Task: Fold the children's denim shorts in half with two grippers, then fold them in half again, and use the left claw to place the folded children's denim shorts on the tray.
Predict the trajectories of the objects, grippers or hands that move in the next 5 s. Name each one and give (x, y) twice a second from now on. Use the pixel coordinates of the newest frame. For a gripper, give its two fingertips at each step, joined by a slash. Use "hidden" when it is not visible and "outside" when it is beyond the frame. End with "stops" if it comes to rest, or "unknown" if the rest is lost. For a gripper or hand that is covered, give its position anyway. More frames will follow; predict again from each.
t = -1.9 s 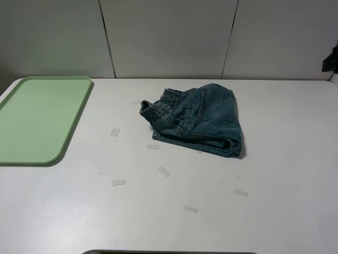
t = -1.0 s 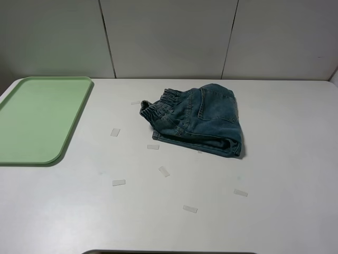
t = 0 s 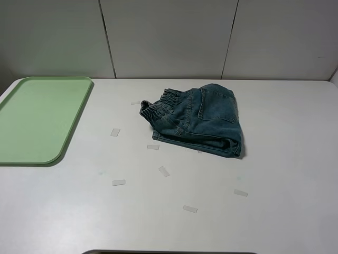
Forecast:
left gripper: outside outside outside outside outside outside outside (91, 111)/(51, 124) (117, 113)/(80, 126) (134, 110)/(99, 124) (151, 107)/(117, 120)

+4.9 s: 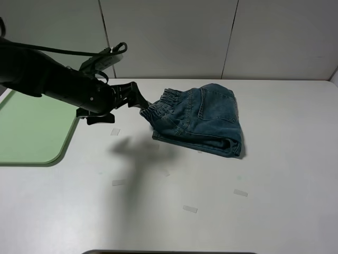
blue denim shorts: (198, 120) (198, 120) (198, 120) (198, 120) (202, 120) (206, 119) (203, 119) (194, 118) (171, 121) (140, 120) (104, 113)
left gripper: (148, 106)/(115, 119) (165, 112)/(132, 124) (180, 115)/(149, 126) (186, 116)/(157, 126) (183, 119)/(164, 126) (178, 122)/(171, 126) (175, 116)/(171, 119) (170, 108)/(165, 112) (148, 112)/(144, 115) (118, 112)/(113, 114) (84, 103)/(79, 105)

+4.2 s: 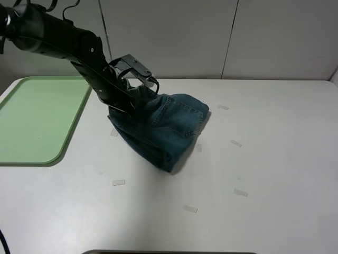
blue denim shorts: (158, 124) (123, 117) (87, 109) (56, 105) (43, 113) (40, 115) (37, 116) (36, 118) stops
left gripper: (136, 116)/(131, 119) (102, 107)/(97, 110) (68, 98)/(63, 101) (36, 94)/(31, 96) (17, 105)/(11, 107) (14, 108)/(9, 110) (12, 109)/(7, 111) (13, 110)/(5, 113) (15, 105)/(3, 109) (17, 97)/(2, 100) (19, 89)/(0, 92)

